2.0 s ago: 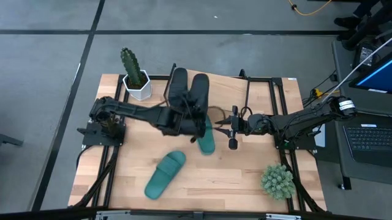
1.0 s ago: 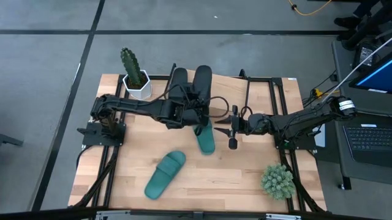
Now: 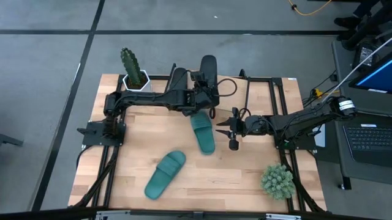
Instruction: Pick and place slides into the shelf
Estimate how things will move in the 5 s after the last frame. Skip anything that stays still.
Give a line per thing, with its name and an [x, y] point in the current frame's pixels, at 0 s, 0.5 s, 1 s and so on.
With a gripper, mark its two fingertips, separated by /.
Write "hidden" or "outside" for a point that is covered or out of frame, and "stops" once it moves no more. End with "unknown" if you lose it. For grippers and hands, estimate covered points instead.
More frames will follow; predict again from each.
black slide sandal: [208, 81] [205, 84] [202, 88] [198, 89] [198, 90] stops
robot's left gripper: [207, 80]/[207, 80] [202, 83]/[202, 83] [200, 86]/[200, 87] [198, 88]/[198, 88] [197, 90]/[197, 90] [196, 91]/[196, 91] [196, 91]/[196, 91] [195, 91]/[195, 92] [195, 91]/[196, 94] [196, 91]/[196, 96] [197, 93]/[197, 98]

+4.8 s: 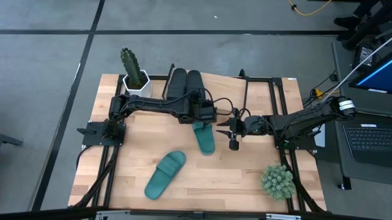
robot's left gripper: [197, 93]/[197, 98] [197, 92]/[197, 98] [194, 93]/[193, 99] [194, 95]/[194, 101] [185, 94]/[186, 99] [174, 100]/[178, 105] [166, 110]/[170, 115] [169, 130]/[172, 136] [172, 141]/[175, 147] [173, 147]/[174, 150] [170, 163]/[170, 163]
robot's right gripper: [216, 131]/[217, 126] [216, 131]/[217, 126] [216, 131]/[217, 126] [216, 131]/[217, 126] [216, 131]/[217, 126] [216, 131]/[216, 126] [213, 130]/[213, 124] [212, 127]/[212, 121] [213, 132]/[212, 126] [214, 138]/[213, 133] [219, 155]/[218, 149]

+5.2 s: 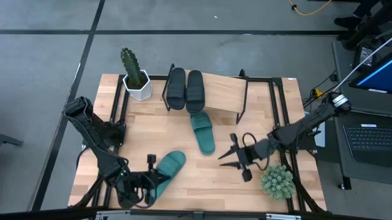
robot's left gripper: [171, 176]/[171, 177] [166, 186]/[166, 186] [163, 183]/[163, 183] [161, 182]/[161, 182] [164, 178]/[164, 178] [164, 176]/[164, 177] [162, 170]/[161, 177] [162, 163]/[162, 169] [165, 166]/[164, 172] [166, 170]/[165, 176] [164, 170]/[163, 177]
robot's right gripper: [220, 165]/[218, 160] [218, 183]/[216, 177] [218, 186]/[216, 180] [217, 185]/[215, 179] [215, 181]/[214, 175] stops

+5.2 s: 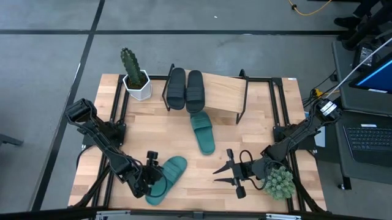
green slide sandal: [167, 180] [166, 180] [169, 176] [173, 172] [176, 168] [185, 147] [189, 137] stops
robot's left gripper: [164, 169]/[162, 176] [162, 169]/[161, 173] [162, 171]/[162, 171] [165, 167]/[165, 167] [171, 158]/[171, 158] [179, 136]/[179, 136] [180, 126]/[180, 126] [181, 125]/[181, 125] [181, 125]/[181, 125] [180, 128]/[180, 128] [180, 133]/[180, 133]
robot's right gripper: [215, 180]/[213, 174] [215, 180]/[213, 174] [215, 180]/[213, 174] [215, 180]/[213, 174] [215, 180]/[213, 174] [211, 172]/[210, 166] [204, 151]/[206, 145] [192, 145]/[194, 138] [188, 134]/[190, 127] [190, 131]/[192, 126] [191, 130]/[193, 125]

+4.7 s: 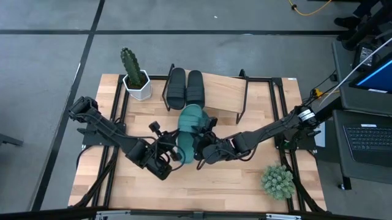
green slide sandal: [189, 134] [190, 135] [190, 136] [190, 136] [191, 136] [194, 132] [204, 123] [209, 113] [214, 103] [217, 90] [218, 86]
robot's left gripper: [180, 130]/[180, 130] [180, 135]/[180, 135] [181, 134]/[181, 134] [181, 132]/[181, 132] [181, 131]/[182, 132] [180, 137]/[182, 141] [170, 143]/[170, 143] [166, 147]/[166, 147] [167, 152]/[167, 152] [168, 145]/[168, 145] [169, 141]/[169, 141]
robot's right gripper: [191, 130]/[192, 126] [192, 129]/[193, 125] [192, 128]/[193, 125] [192, 128]/[193, 126] [193, 128]/[193, 127] [196, 125]/[196, 124] [211, 113]/[211, 112] [219, 105]/[219, 105] [219, 93]/[219, 93] [222, 79]/[223, 78] [220, 77]/[220, 76]

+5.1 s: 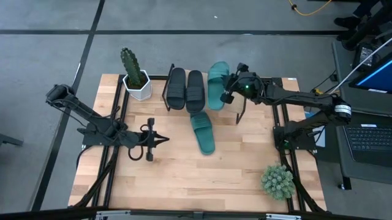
robot's right gripper: [221, 77]/[221, 77] [223, 79]/[223, 78] [220, 81]/[221, 80] [220, 80]/[220, 79] [218, 79]/[219, 78] [219, 81]/[220, 79] [218, 81]/[219, 79] [216, 82]/[217, 80] [215, 85]/[217, 79] [212, 83]/[214, 76] [213, 89]/[215, 82]

